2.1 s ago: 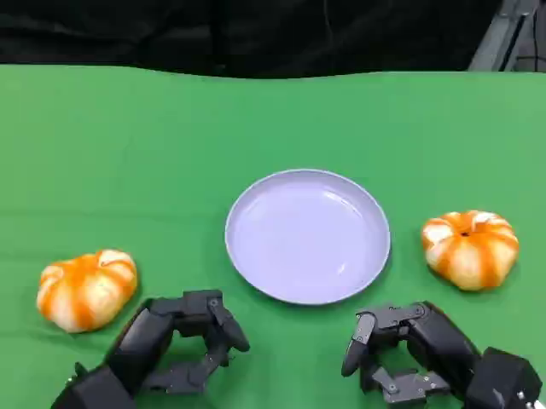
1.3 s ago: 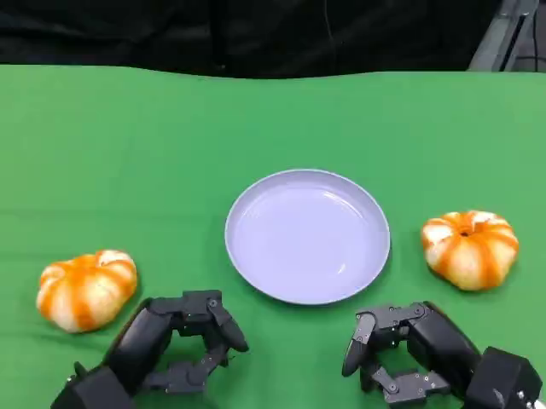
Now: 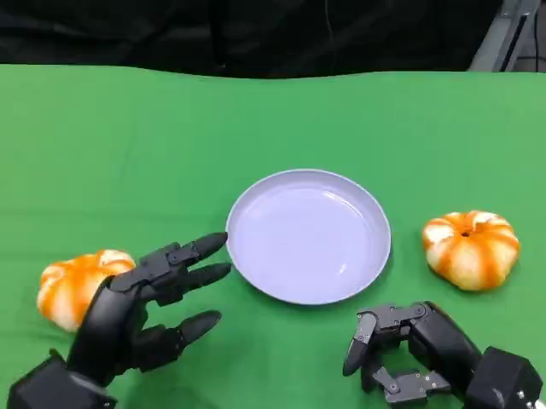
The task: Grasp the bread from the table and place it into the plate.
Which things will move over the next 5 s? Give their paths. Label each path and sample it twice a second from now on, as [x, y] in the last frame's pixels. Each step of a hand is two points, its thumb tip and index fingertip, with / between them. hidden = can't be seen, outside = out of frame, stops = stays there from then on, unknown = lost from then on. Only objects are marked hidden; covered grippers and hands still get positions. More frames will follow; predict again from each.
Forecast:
left robot hand: [219, 315]/[226, 236] [189, 310]/[194, 216] [158, 309]/[157, 222] [132, 316]/[121, 235] [123, 320]/[110, 245] [120, 323]/[106, 253] [115, 321]/[108, 257] [110, 318]/[110, 260] [105, 315]/[112, 263] [106, 318]/[113, 272] [111, 319]/[115, 279]

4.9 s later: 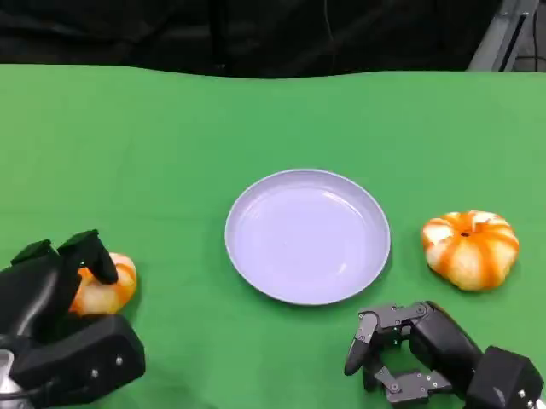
orange-striped round bread: [88, 288] [100, 274] [112, 259] [144, 248] [170, 239] [199, 219] [225, 206] [259, 202] [282, 209] [306, 217] [322, 225]
left robot hand: [108, 321]/[113, 280] [121, 310]/[124, 273] [134, 299]/[135, 265] [164, 291]/[167, 260] [188, 282]/[192, 252] [214, 265]/[220, 237] [236, 255]/[244, 226] [266, 244]/[278, 217] [283, 247]/[301, 222] [300, 249]/[324, 228] [315, 249]/[343, 227]
right robot hand: [365, 356]/[347, 373] [365, 356]/[347, 373] [365, 356]/[347, 372] [364, 355]/[346, 372] [363, 354]/[345, 371] [362, 353]/[344, 370] [361, 353]/[343, 370] [360, 354]/[341, 371] [357, 355]/[338, 372] [355, 355]/[335, 373] [353, 356]/[333, 373]

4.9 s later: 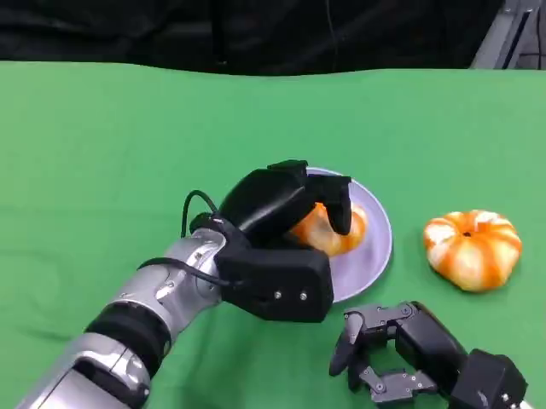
orange-striped round bread: [324, 223] [313, 233] [301, 244] [289, 254] stops
left robot hand: [314, 251]/[343, 233] [320, 242]/[345, 206] [327, 232]/[347, 180] [334, 222]/[350, 154] [325, 215]/[339, 148] [295, 195]/[303, 126] [261, 197]/[266, 124] [227, 231]/[228, 156] [210, 269]/[211, 197] [213, 308]/[217, 239] [216, 347]/[223, 280]
right robot hand: [353, 356]/[333, 373] [353, 356]/[333, 373] [354, 356]/[334, 373] [354, 355]/[334, 372] [354, 355]/[334, 373] [354, 356]/[335, 373] [356, 356]/[336, 374] [357, 358]/[337, 375] [359, 360]/[339, 377] [361, 359]/[342, 377] [363, 358]/[345, 376]

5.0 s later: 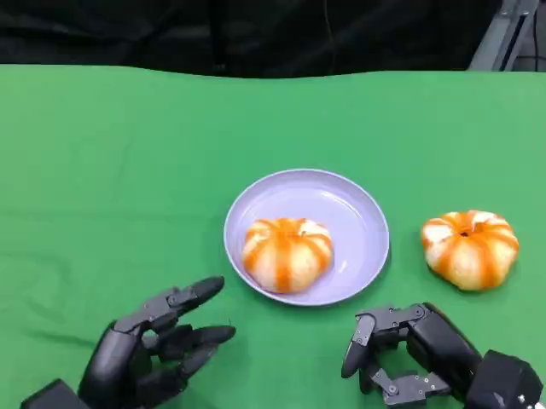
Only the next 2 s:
left robot hand: [216, 347]/[223, 280] [228, 353]/[234, 294] [212, 339]/[231, 324] [204, 342]/[224, 348] [217, 348]/[235, 353]

